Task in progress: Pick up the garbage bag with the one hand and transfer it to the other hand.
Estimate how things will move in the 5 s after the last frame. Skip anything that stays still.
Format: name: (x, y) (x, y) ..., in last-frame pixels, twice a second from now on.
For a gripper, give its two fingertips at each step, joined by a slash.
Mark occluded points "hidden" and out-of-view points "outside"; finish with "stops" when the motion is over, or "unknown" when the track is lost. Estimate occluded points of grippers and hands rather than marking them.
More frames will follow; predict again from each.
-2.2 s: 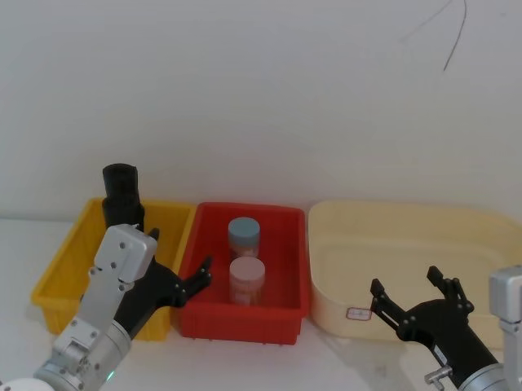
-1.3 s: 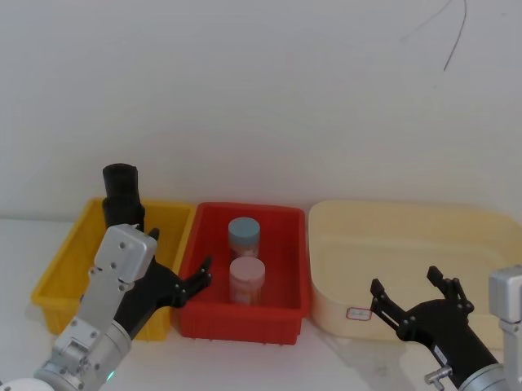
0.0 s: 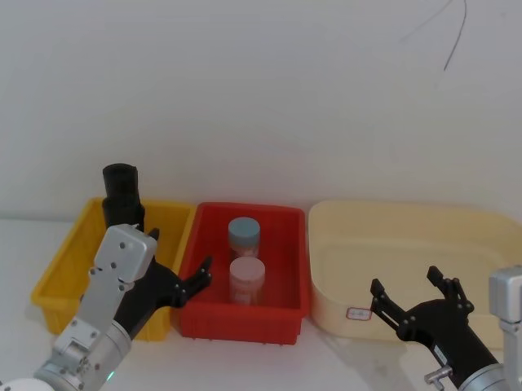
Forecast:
robot's right gripper: (374, 283)/(429, 269) (374, 283)/(429, 269) (363, 282)/(415, 265) (318, 271)/(365, 244) (290, 263)/(332, 232) (278, 262)/(318, 231) (262, 261)/(302, 231) (246, 263)/(284, 235) (236, 269)/(273, 243) (227, 277)/(263, 251) (222, 281)/(257, 255)

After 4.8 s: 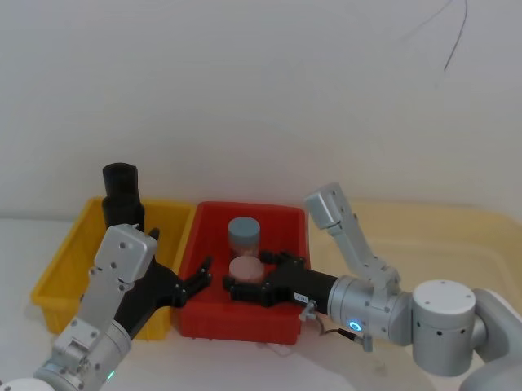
pink-lidded jar: (246, 281) (245, 279) (247, 278) (255, 280) (257, 280) (257, 280) (257, 280) (258, 280) (259, 279) (261, 266) (281, 247)
robot's right gripper: (223, 281)/(259, 255) (221, 281)/(256, 254) (222, 277)/(257, 251) (221, 274)/(256, 248) (224, 270)/(259, 243) (230, 273)/(266, 246) (233, 277)/(267, 250) (235, 275)/(265, 251) (239, 271)/(261, 254) (239, 265)/(262, 247) (252, 213)/(277, 196)

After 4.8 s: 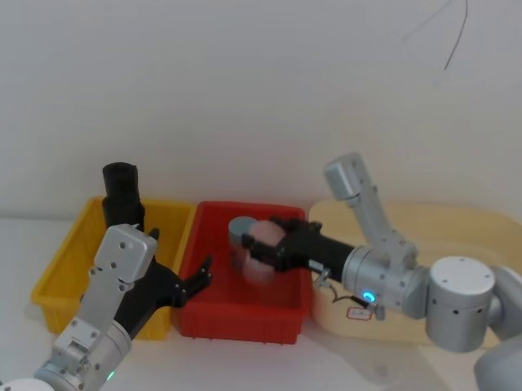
pink-lidded jar: (263, 253) (309, 238) (355, 223) (398, 221) (421, 263) (420, 281) (422, 284) (423, 287) stops
robot's left gripper: (161, 232)/(211, 260) (161, 232)/(211, 260) (161, 232)/(211, 260) (148, 230)/(200, 257) (107, 230)/(166, 251) (57, 234)/(122, 249) (43, 240)/(106, 255) (75, 236)/(129, 255) (99, 230)/(148, 250) (86, 234)/(136, 252) (52, 235)/(106, 247)
robot's right gripper: (244, 238)/(268, 220) (278, 171)/(306, 155) (332, 152)/(363, 139) (382, 201)/(414, 191) (406, 243)/(437, 235) (404, 256)/(452, 246) (405, 260)/(454, 249) stops

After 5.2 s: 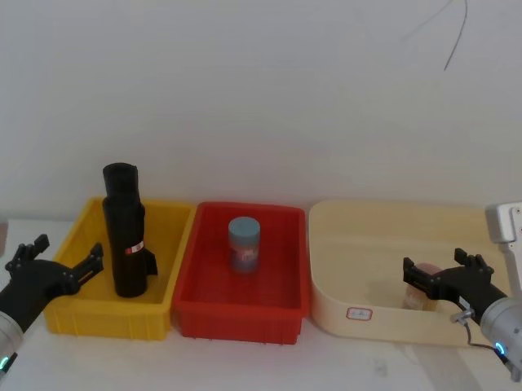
robot's left gripper: (49, 237)/(102, 248) (71, 235)/(118, 249) (95, 228)/(139, 247) (97, 217)/(142, 237) (97, 213)/(142, 232) (94, 214)/(139, 232) (100, 214)/(144, 232) (106, 211)/(148, 229) (106, 209)/(148, 227) (109, 208)/(146, 222) (116, 210)/(138, 219)

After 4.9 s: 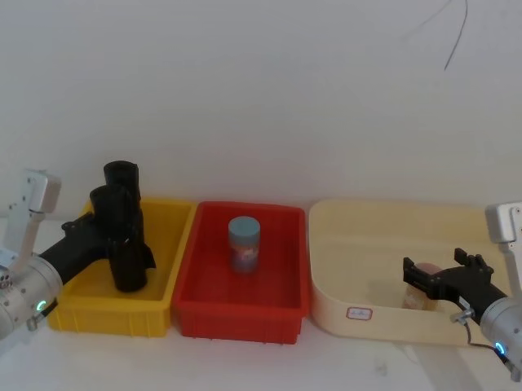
black garbage bag roll: (122, 239) (122, 238) (122, 238) (122, 238) (129, 219) (149, 193) (173, 174) (200, 164) (231, 162) (260, 168) (277, 178)
robot's left gripper: (116, 210)/(139, 219) (117, 210)/(137, 218) (118, 211)/(136, 218) (118, 211)/(136, 218) (124, 194)/(142, 202) (147, 163)/(163, 174) (177, 145)/(192, 158) (198, 132)/(213, 145) (234, 131)/(247, 145) (267, 138)/(279, 152) (286, 149)/(297, 165)
robot's right gripper: (406, 261)/(454, 251) (406, 261)/(454, 251) (406, 261)/(454, 251) (406, 261)/(454, 251) (406, 261)/(454, 251) (406, 261)/(454, 250) (394, 241)/(441, 225) (372, 219)/(417, 195) (335, 224)/(374, 189) (303, 243)/(337, 200) (293, 252)/(326, 208)

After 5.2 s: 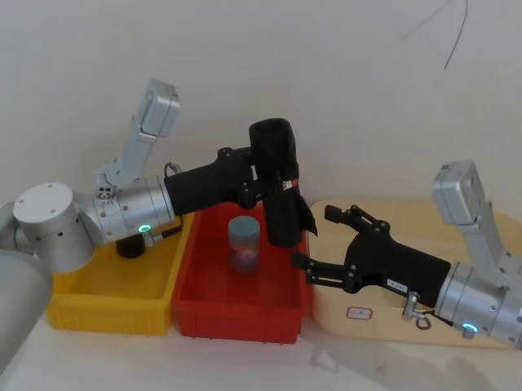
robot's left gripper: (288, 153)/(298, 169) (286, 155)/(296, 171) (292, 157)/(302, 174) (295, 158)/(305, 174) (295, 158)/(305, 175) (296, 158)/(306, 175) (296, 158)/(305, 175) (295, 158)/(305, 175) (295, 158)/(305, 175) (293, 152)/(310, 181) (289, 148)/(312, 187)
robot's right gripper: (292, 254)/(325, 211) (294, 256)/(327, 215) (291, 250)/(325, 212) (286, 241)/(321, 207) (275, 239)/(309, 206) (263, 236)/(297, 203) (250, 233)/(283, 200) (251, 225)/(272, 204) (252, 222)/(268, 206) (251, 222)/(267, 206) (259, 219)/(275, 203)

